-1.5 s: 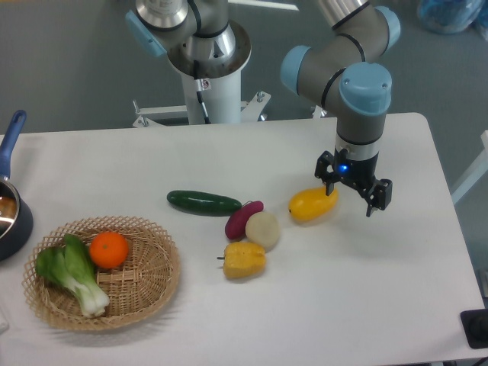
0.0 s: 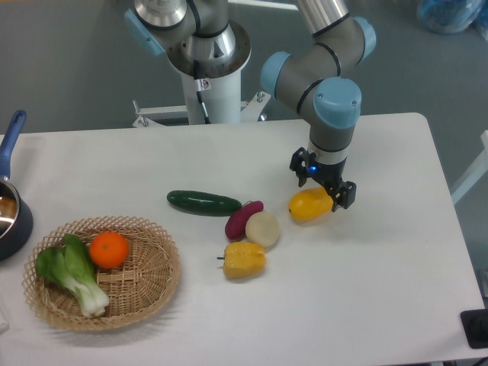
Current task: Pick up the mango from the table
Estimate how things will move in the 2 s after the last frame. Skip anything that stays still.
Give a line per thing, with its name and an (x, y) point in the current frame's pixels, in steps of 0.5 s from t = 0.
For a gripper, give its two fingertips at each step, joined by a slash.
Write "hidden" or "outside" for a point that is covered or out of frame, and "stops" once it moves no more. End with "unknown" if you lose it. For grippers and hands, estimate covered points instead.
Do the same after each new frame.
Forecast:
yellow mango: (313, 204) (309, 203) (304, 201) (311, 205) (334, 209)
gripper: (335, 208)/(304, 185) (323, 206)/(296, 181) (317, 206)/(298, 189) (321, 206)/(308, 196) (350, 209)/(336, 199)

